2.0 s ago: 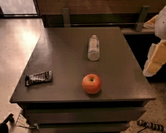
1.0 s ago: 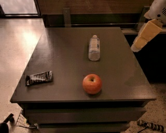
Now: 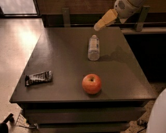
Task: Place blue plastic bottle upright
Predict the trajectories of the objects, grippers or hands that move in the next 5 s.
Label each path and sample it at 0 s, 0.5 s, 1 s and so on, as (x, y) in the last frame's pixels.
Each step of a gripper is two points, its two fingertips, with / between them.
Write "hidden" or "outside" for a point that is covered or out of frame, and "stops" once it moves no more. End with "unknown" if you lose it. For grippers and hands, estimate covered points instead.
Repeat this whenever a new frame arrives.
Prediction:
robot gripper with yellow fingers: (96, 29)/(122, 23) (90, 32)/(119, 33) (89, 36)/(120, 39) (87, 36)/(118, 37) (82, 38)/(115, 36) (79, 40)/(113, 36) (79, 41)/(112, 37) (79, 43)/(111, 40) (80, 46)/(112, 45) (84, 49)/(107, 48) (89, 50)/(102, 49)

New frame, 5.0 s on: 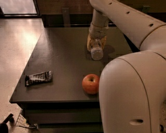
clear plastic bottle with blue label: (96, 48) (96, 48) (96, 48) (102, 43) (106, 38) (109, 31) (113, 25) (113, 21) (112, 21) (109, 21) (103, 24)
robot gripper with yellow fingers: (89, 50)/(102, 49) (89, 50)/(102, 49) (89, 50)/(102, 49) (94, 45)/(108, 44) (98, 40)/(111, 38) (102, 35)/(114, 32) (106, 30)/(116, 26) (106, 26)/(114, 23) (106, 26)/(113, 21) (103, 29)/(110, 22) (99, 34)/(106, 25)

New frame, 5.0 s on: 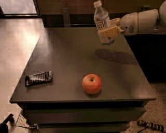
clear plastic bottle with blue label: (103, 24) (99, 25) (96, 23) (95, 21) (95, 21) (94, 24) (93, 25) (93, 28) (92, 32) (92, 35) (92, 36)
robot gripper with yellow fingers: (99, 34)/(106, 25) (95, 35)/(101, 26) (92, 31)/(97, 24) (90, 28)/(95, 23) (91, 27)/(95, 22) (90, 31)/(94, 25) (89, 34)/(93, 27) (88, 36)/(93, 29) (88, 40)/(92, 32) (88, 42)/(92, 35) (88, 43)/(92, 36)

